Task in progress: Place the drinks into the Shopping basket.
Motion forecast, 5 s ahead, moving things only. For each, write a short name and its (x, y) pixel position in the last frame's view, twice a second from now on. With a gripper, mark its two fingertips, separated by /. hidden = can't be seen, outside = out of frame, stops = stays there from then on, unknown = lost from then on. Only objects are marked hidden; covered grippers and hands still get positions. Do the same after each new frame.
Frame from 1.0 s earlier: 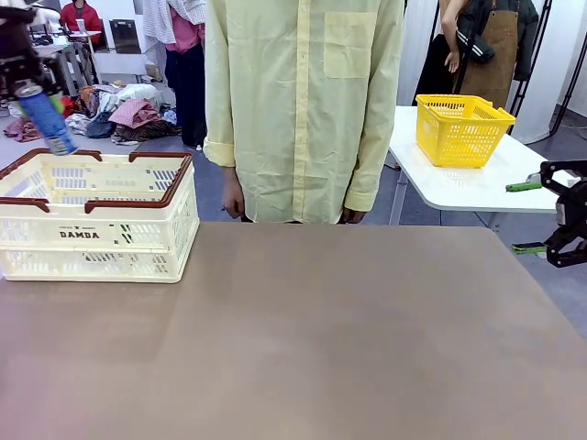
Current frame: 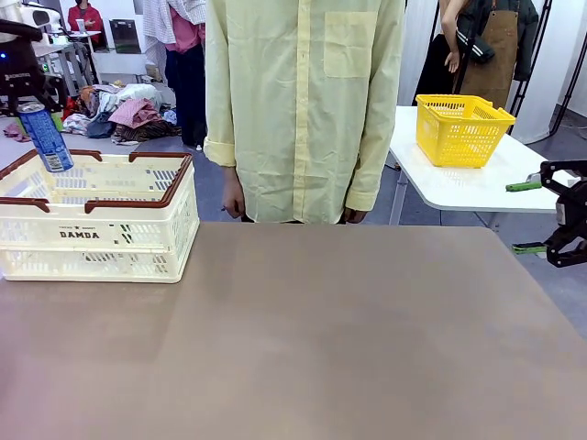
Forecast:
blue drink can: (45, 137) (54, 164) (59, 194) (63, 209) (68, 223) stops
robot's left gripper: (59, 130)/(30, 133) (69, 155)/(43, 154) (69, 186)/(44, 186) (75, 205)/(50, 205) (77, 204)/(50, 205) (82, 199)/(42, 200) (86, 157)/(49, 166) (40, 34)/(24, 78) outside outside outside

